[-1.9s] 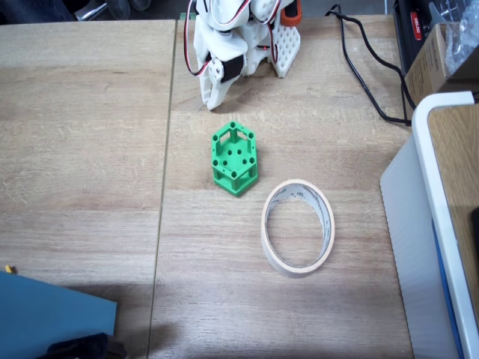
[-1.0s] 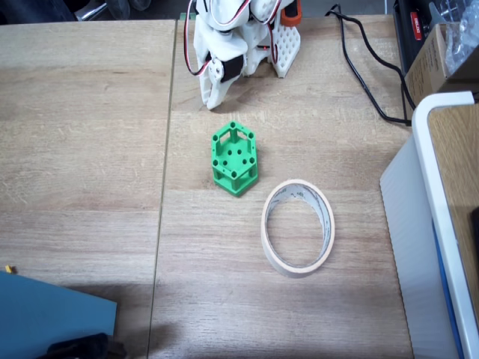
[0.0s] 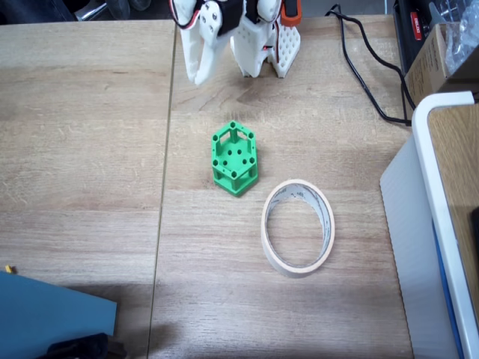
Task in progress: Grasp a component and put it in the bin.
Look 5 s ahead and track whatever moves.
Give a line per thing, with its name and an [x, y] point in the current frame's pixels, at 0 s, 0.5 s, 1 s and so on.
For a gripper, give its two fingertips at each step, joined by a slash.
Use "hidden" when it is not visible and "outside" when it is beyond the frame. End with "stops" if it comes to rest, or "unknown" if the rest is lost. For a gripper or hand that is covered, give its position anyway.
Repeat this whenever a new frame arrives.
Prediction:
gripper: [194, 99]/[195, 100] [208, 113]/[218, 118] [223, 120]/[231, 126] [224, 122]/[234, 131] [215, 137]/[225, 147] [219, 134]/[229, 143] [221, 128]/[233, 135] [214, 123]/[225, 132] [217, 132]/[227, 140] [207, 153]/[217, 160] [211, 148]/[220, 155]

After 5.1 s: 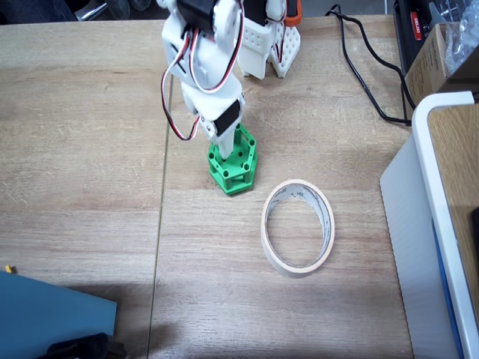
green hexagonal plastic component: [233, 159] [233, 159] [231, 155] [242, 161] [298, 170] [304, 217] [307, 221] [304, 223] [300, 225] stops
gripper: [212, 148]/[221, 155] [214, 147]/[220, 152] [213, 147]/[215, 149] [208, 161]/[211, 163] [272, 172]/[275, 172] [282, 203]/[286, 204] [286, 204]/[289, 205] [286, 204]/[289, 205] [285, 205]/[297, 208] [282, 183]/[295, 186] [281, 178]/[296, 181]

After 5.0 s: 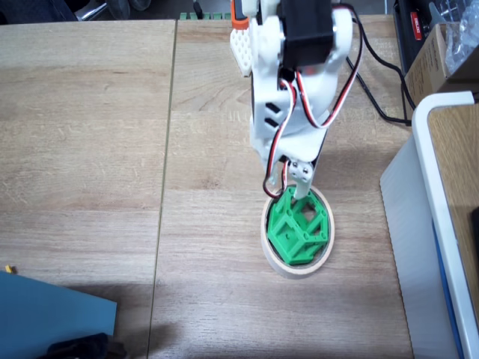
gripper: [281, 178]/[296, 181] [288, 192]/[305, 195] [248, 154]/[267, 157] [178, 114]/[188, 119] [164, 88]/[164, 88] [186, 103]/[186, 103] [191, 106]/[191, 106] [192, 103]/[192, 103] [192, 103]/[192, 103] [196, 104]/[196, 104] [199, 105]/[199, 105]

